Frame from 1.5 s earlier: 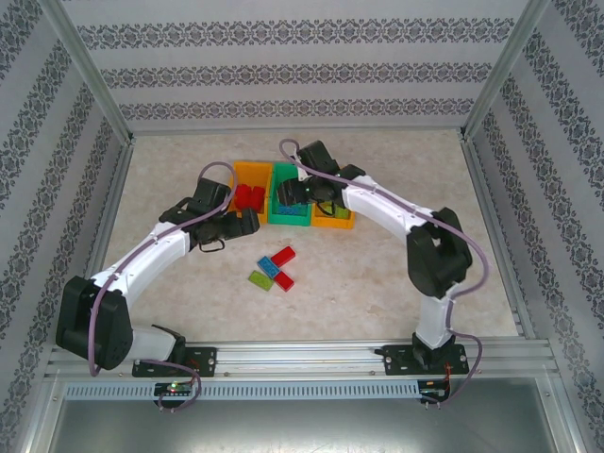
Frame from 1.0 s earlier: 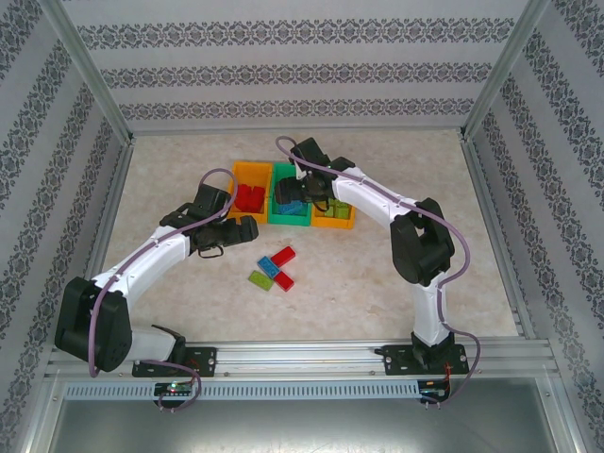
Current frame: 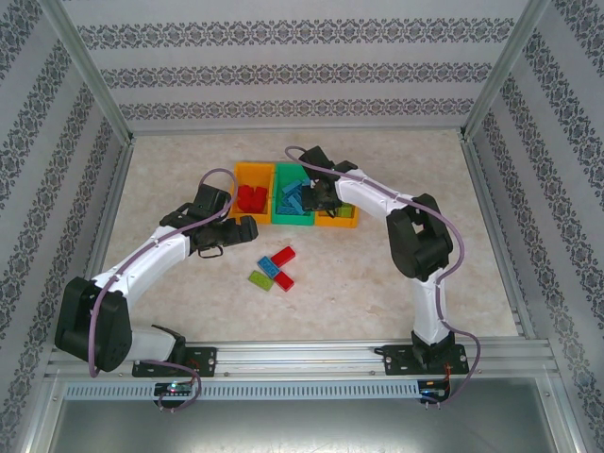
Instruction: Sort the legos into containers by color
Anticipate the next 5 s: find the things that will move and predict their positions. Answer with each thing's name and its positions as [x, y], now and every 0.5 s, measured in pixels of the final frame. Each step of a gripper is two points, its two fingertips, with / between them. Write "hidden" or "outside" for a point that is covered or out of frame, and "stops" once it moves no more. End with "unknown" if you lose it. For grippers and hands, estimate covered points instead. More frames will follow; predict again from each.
orange bin of red bricks: [252, 193] [256, 198] [260, 204] [264, 210] stops
green bin of blue bricks: [294, 193] [299, 197] [303, 201] [308, 205] stops
orange bin of green bricks: [337, 195] [341, 197] [346, 199] stops
blue lego brick: [292, 187] [295, 191] [299, 194] [302, 198] hidden hidden hidden hidden hidden [302, 198] [302, 198]
red lego brick: [282, 280] hidden hidden hidden hidden [261, 214] hidden hidden hidden [272, 207] [272, 207]
robot's left gripper: [219, 238]/[251, 232] [218, 239]/[250, 232] [215, 240]/[247, 234] [213, 240]/[245, 233] [212, 240]/[244, 233] [211, 241]/[243, 234] [221, 257]/[254, 256] [237, 275]/[268, 287] [250, 274]/[277, 290] [256, 278]/[274, 289] [284, 284]/[300, 295]
robot's right gripper: [310, 205]/[322, 205] [324, 217]/[341, 216] [305, 244]/[329, 235] [281, 289]/[300, 271] [284, 287]/[291, 279] [274, 245]/[282, 239] [264, 209]/[276, 206] [262, 207]/[285, 203] [292, 197]/[317, 197] [319, 194]/[344, 197] [351, 205]/[377, 211]

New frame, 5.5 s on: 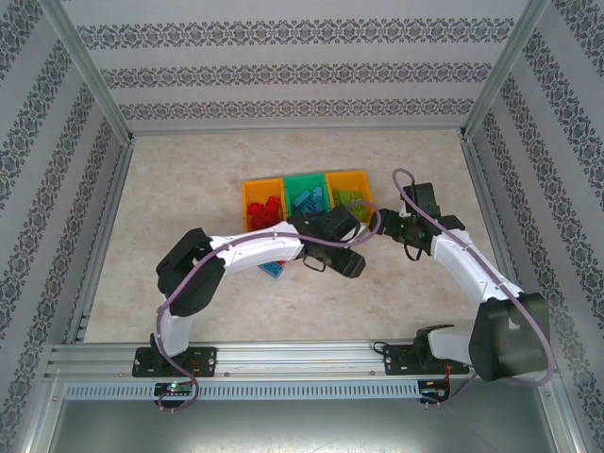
blue lego brick: [270, 267] [270, 267] [270, 267] [270, 267] [270, 267] [270, 267] [270, 267] [269, 267] [266, 268] [267, 248] [301, 205]
robot's left gripper: [341, 259]/[357, 269] [346, 211]/[363, 217] [342, 197]/[363, 203] [329, 185]/[360, 191] [254, 182]/[286, 179] [216, 205]/[249, 197] [205, 209]/[237, 200] [196, 210]/[229, 199] [193, 213]/[226, 203] [191, 219]/[225, 210] [198, 239]/[231, 233]
robot's right gripper: [376, 224]/[402, 233] [389, 234]/[416, 245] [379, 243]/[405, 250] [321, 250]/[347, 246] [275, 279]/[295, 264] [269, 280]/[287, 265] [269, 280]/[285, 265] [271, 277]/[279, 268] [269, 279]/[276, 271] [270, 259]/[277, 253] [298, 216]/[307, 215]

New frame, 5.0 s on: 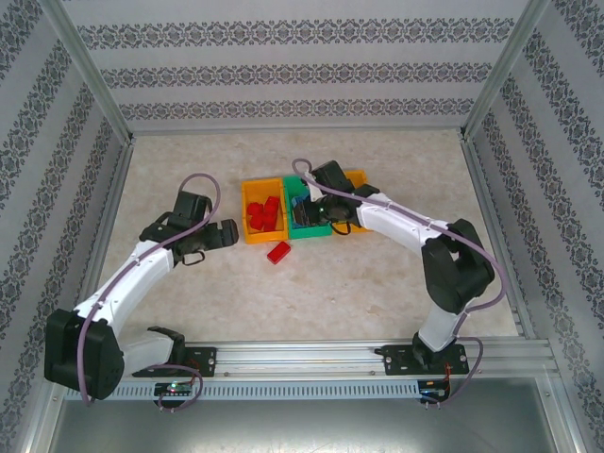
blue lego brick: [301, 205] hidden hidden hidden hidden [314, 203] stops
robot's left gripper: [198, 239]/[231, 233] [227, 252]/[258, 257] [249, 254]/[278, 267] [256, 250]/[286, 261] [262, 257]/[294, 257] [255, 256]/[286, 252] [262, 252]/[286, 249] [265, 258]/[286, 257] [265, 265]/[286, 265] [254, 215]/[276, 215] [255, 197]/[275, 196]
robot's right gripper: [298, 216]/[307, 215] [304, 207]/[315, 208] [300, 206]/[322, 208] [306, 198]/[330, 201] [324, 203]/[349, 207] [342, 209]/[368, 215] [346, 212]/[372, 218] [348, 214]/[374, 221] [350, 217]/[376, 224] [359, 233]/[385, 240] [363, 233]/[390, 241]

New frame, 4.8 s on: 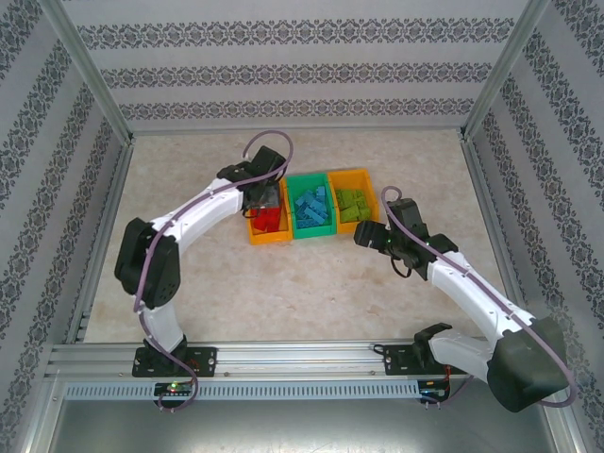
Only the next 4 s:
robot's left gripper: [250, 199]/[270, 198] [253, 198]/[276, 197] [245, 200]/[277, 197] [218, 200]/[253, 201] [189, 217]/[223, 218] [177, 220]/[211, 220] [177, 213]/[209, 212] [180, 216]/[212, 216] [182, 216]/[213, 217]
robot's right gripper: [361, 233]/[388, 240] [365, 234]/[392, 242] [369, 232]/[398, 239] [390, 221]/[425, 222] [399, 213]/[432, 216] [394, 206]/[426, 208] stops

